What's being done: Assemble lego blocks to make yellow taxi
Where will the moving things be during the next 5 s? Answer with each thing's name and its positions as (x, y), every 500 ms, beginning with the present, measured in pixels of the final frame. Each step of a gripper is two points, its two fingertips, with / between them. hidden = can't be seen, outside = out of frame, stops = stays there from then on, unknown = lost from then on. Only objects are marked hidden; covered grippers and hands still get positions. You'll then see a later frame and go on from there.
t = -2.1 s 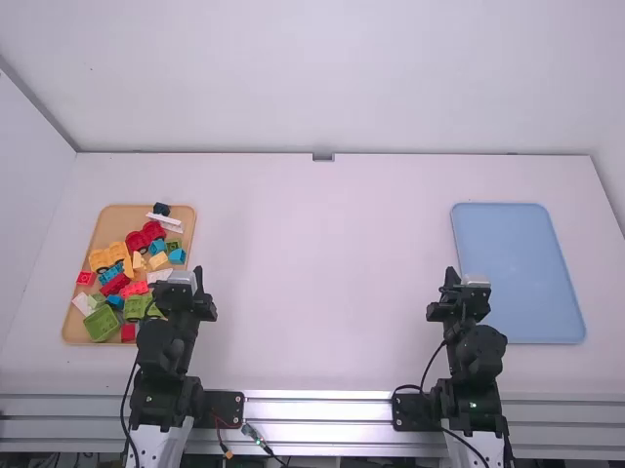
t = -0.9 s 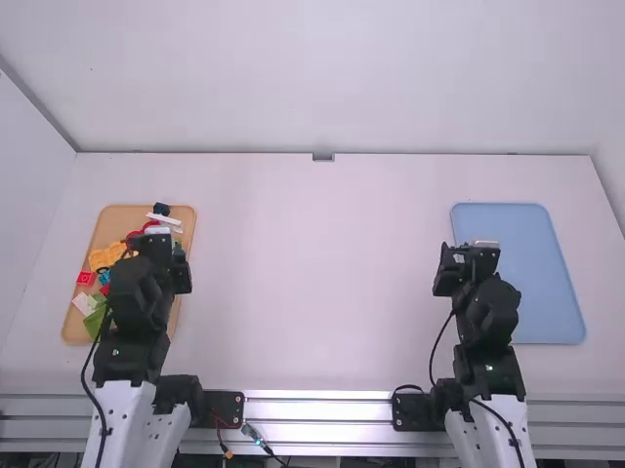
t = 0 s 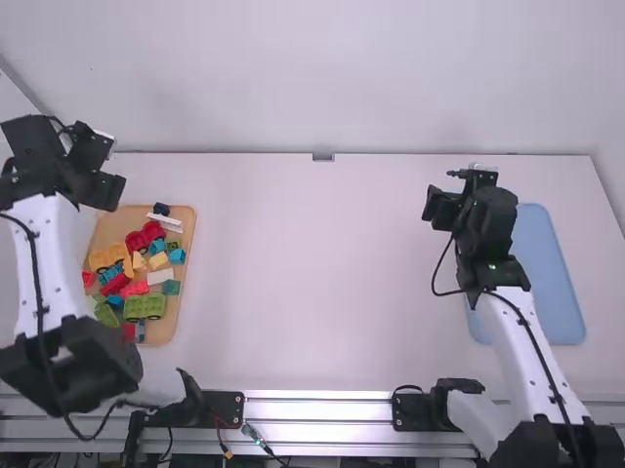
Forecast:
yellow lego car base: (108, 257) (108, 257) (108, 257) (108, 257) (108, 257) hidden hidden hidden (136, 214) (234, 216) (283, 254)
robot's left gripper: (72, 174)/(116, 189) (78, 202)/(106, 228) (97, 221)/(112, 248) (110, 229)/(120, 257) (109, 238)/(119, 263) (112, 239)/(123, 262) (115, 246)/(125, 266) (114, 246)/(123, 262) (146, 206)/(157, 221) (244, 205)/(250, 223) (320, 263)/(323, 283)
robot's right gripper: (431, 187)/(471, 190) (421, 173)/(464, 176) (419, 173)/(462, 175) (409, 171)/(452, 172) (410, 170)/(453, 171) (409, 170)/(452, 170) (408, 169)/(452, 170) (408, 168)/(451, 168) (409, 161)/(453, 161) (417, 158)/(463, 156) (443, 160)/(489, 163)

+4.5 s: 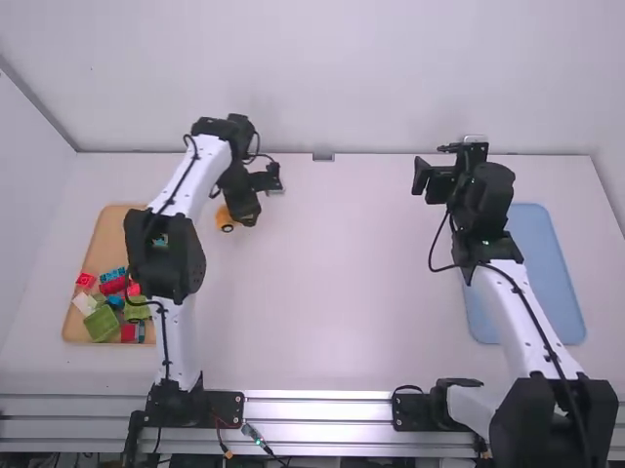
yellow lego car base: (234, 216) (283, 254) (312, 281) (312, 290) stops
robot's left gripper: (244, 205)/(250, 223) (320, 263)/(323, 283) (323, 270)/(326, 292) (325, 281)/(327, 303) (324, 272)/(327, 309) (290, 204)/(303, 243) (156, 180)/(192, 207) (138, 233)/(157, 247) (141, 247)/(153, 259) (150, 256)/(160, 266) (157, 255)/(165, 265)
robot's right gripper: (417, 158)/(463, 156) (443, 160)/(489, 163) (445, 164)/(491, 168) (432, 165)/(478, 166) (432, 165)/(477, 166) (432, 164)/(477, 165) (432, 164)/(477, 165) (432, 165)/(477, 165) (419, 162)/(464, 160) stops

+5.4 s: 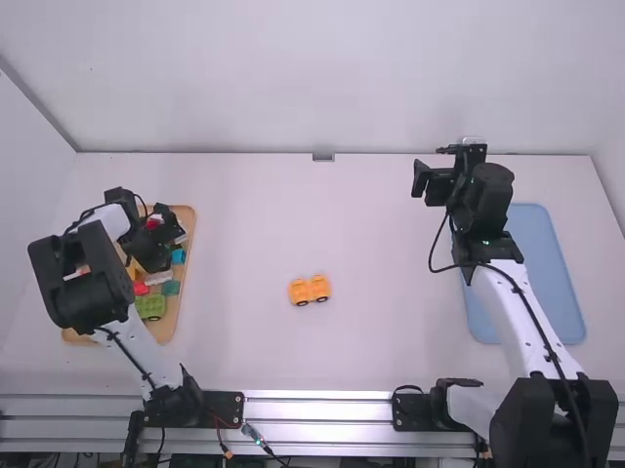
robot's left gripper: (159, 258)/(168, 268) (161, 260)/(165, 265) (158, 247)/(164, 253) (191, 236)/(196, 244) (245, 266)/(245, 275) (270, 278)/(269, 287) (273, 286)/(271, 298) (272, 282)/(260, 316) (272, 241)/(256, 276) (279, 262)/(270, 299) (268, 274)/(270, 310)
robot's right gripper: (416, 161)/(461, 159) (416, 161)/(461, 159) (416, 161)/(461, 159) (416, 161)/(461, 159) (415, 166)/(459, 164) (412, 166)/(456, 163) (410, 164)/(455, 161) (409, 165)/(453, 161) (409, 164)/(453, 160) (373, 207)/(406, 183) (329, 256)/(340, 219)

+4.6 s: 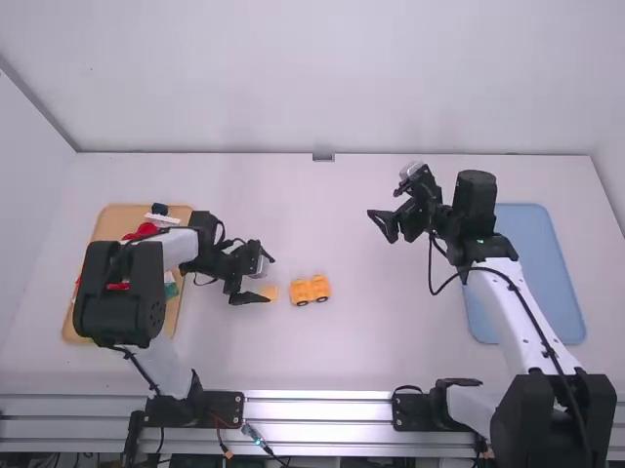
pale yellow lego brick: (269, 292) (269, 291) (269, 291) (269, 290) (269, 290) (269, 289) (268, 287) (268, 285) (270, 279) (274, 284) (279, 285)
robot's left gripper: (274, 263)/(270, 300) (270, 275)/(271, 311) (272, 281)/(273, 305) (272, 284)/(273, 299) (270, 279)/(271, 306) (269, 275)/(272, 309) (269, 282)/(270, 297) (269, 282)/(271, 291) (272, 276)/(274, 286) (273, 280)/(276, 290) (278, 281)/(280, 291)
robot's right gripper: (367, 214)/(395, 185) (324, 262)/(333, 225) (321, 265)/(328, 227) (322, 266)/(329, 228) (323, 269)/(329, 231) (323, 269)/(329, 230) (323, 269)/(329, 231) (326, 279)/(329, 239) (319, 299)/(318, 259) (313, 306)/(310, 269) (307, 305)/(303, 271)

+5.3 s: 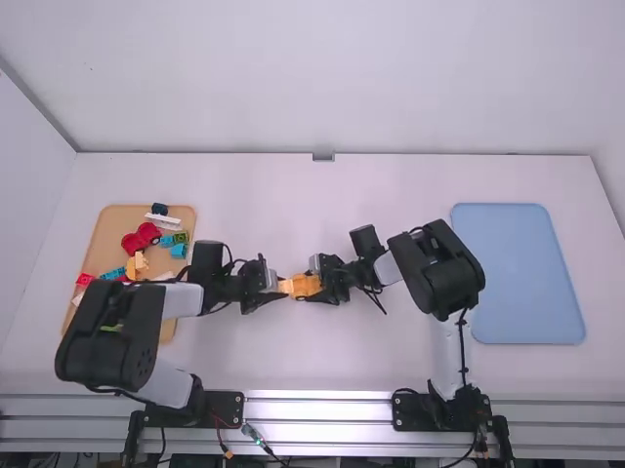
yellow lego car base: (309, 287) (311, 284) (318, 275) (317, 278) stops
pale yellow lego brick: (284, 287) (294, 274) (307, 265) (307, 267) (308, 271) stops
robot's left gripper: (286, 283)/(288, 294) (295, 271)/(297, 281) (309, 259)/(310, 270) (309, 262)/(309, 273) (310, 269)/(310, 280) (310, 271)/(310, 282) (310, 270)/(310, 281) (312, 273)/(312, 283) (312, 273)/(312, 284) (311, 270)/(311, 285) (311, 264)/(311, 276)
robot's right gripper: (307, 298)/(305, 276) (310, 295)/(309, 275) (315, 286)/(317, 264) (316, 287)/(317, 267) (313, 292)/(313, 271) stops

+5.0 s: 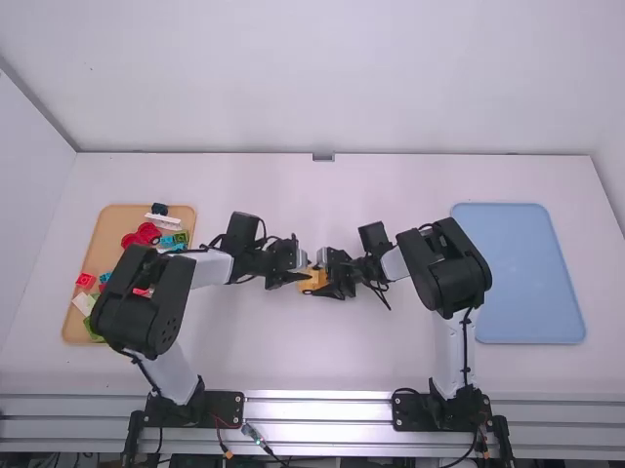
robot's left gripper: (311, 264)/(311, 276) (312, 272)/(312, 272) (314, 270)/(314, 270) (315, 275)/(315, 275) (312, 277)/(312, 277) (312, 276)/(312, 276) (313, 273)/(313, 273) (280, 206)/(289, 230) (214, 191)/(245, 213) (202, 196)/(235, 212) (155, 222)/(197, 221)
robot's right gripper: (313, 292)/(313, 271) (313, 292)/(313, 271) (313, 292)/(313, 271) (313, 292)/(313, 272) (313, 292)/(313, 272) (313, 292)/(313, 271) (314, 290)/(314, 269) (314, 290)/(314, 269) (314, 292)/(316, 261) (335, 289)/(342, 258) (345, 265)/(356, 230)

